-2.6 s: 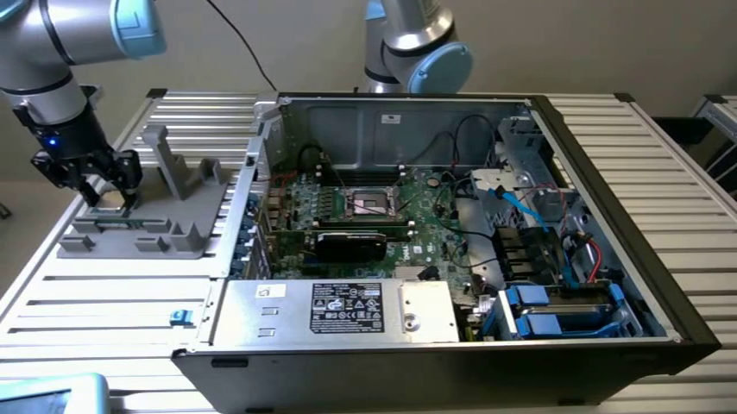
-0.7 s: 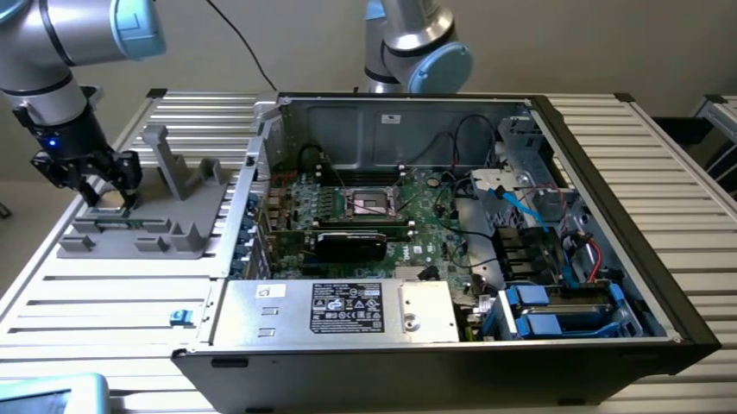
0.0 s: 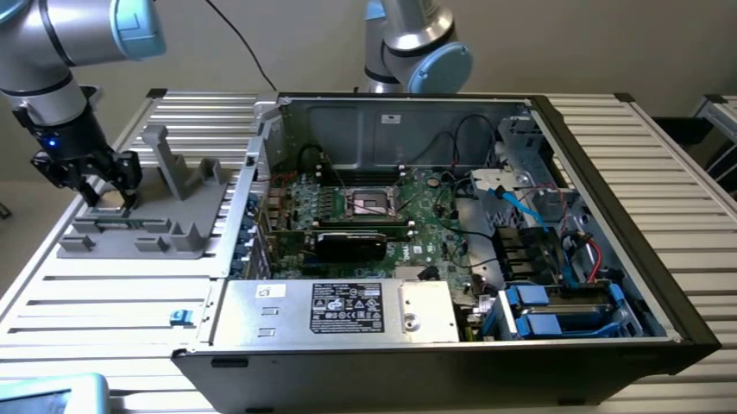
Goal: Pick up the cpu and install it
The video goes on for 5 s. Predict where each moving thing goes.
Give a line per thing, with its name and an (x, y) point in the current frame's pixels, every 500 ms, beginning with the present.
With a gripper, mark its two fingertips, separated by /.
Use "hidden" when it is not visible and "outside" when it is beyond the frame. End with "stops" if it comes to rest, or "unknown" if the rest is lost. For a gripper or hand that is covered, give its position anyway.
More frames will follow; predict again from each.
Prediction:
square silver CPU chip: (111, 200) (111, 200) (109, 198) (105, 190) (99, 181) (93, 170) (89, 158) (88, 146) (88, 133) (87, 121) (89, 107)
gripper: (131, 203)/(96, 203) (128, 203)/(99, 203) (127, 202)/(98, 202) (122, 193)/(92, 193) (117, 183)/(86, 183) (113, 173)/(81, 172) (107, 162)/(75, 161) (105, 150)/(71, 149) (105, 137)/(70, 136) (109, 123)/(73, 122) (112, 109)/(75, 108)

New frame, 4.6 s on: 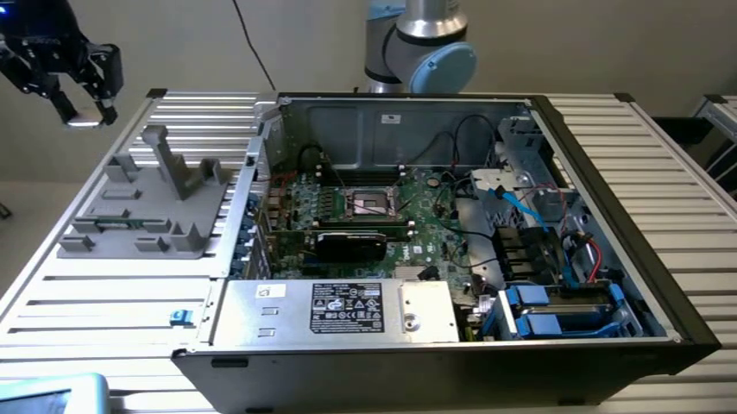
square silver CPU chip: (86, 118) (90, 105) (96, 95) (107, 94) (121, 93) (139, 93) (157, 93) (175, 94) (193, 95) (210, 95) (228, 96)
gripper: (109, 121)/(74, 120) (113, 107)/(76, 105) (120, 99)/(82, 97) (129, 97)/(91, 95) (145, 97)/(108, 95) (163, 98)/(126, 96) (181, 98)/(143, 96) (198, 99)/(161, 97) (216, 99)/(179, 97) (233, 100)/(196, 97) (250, 100)/(213, 98)

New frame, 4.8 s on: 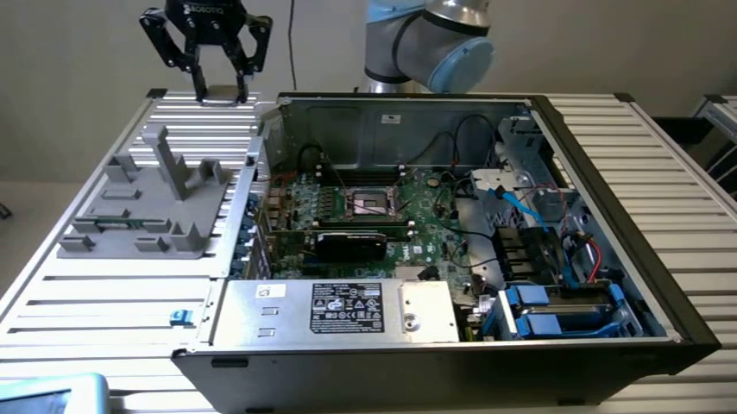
square silver CPU chip: (221, 95) (238, 96) (253, 97) (268, 98) (286, 98) (303, 99) (318, 100) (332, 101) (340, 103) (347, 104) (353, 105)
gripper: (243, 100)/(206, 98) (259, 101)/(223, 99) (274, 101)/(238, 99) (290, 101)/(254, 101) (306, 102)/(271, 102) (323, 103)/(288, 103) (338, 104)/(303, 105) (350, 105)/(315, 106) (358, 106)/(323, 107) (365, 108)/(330, 108) (371, 109)/(337, 110)

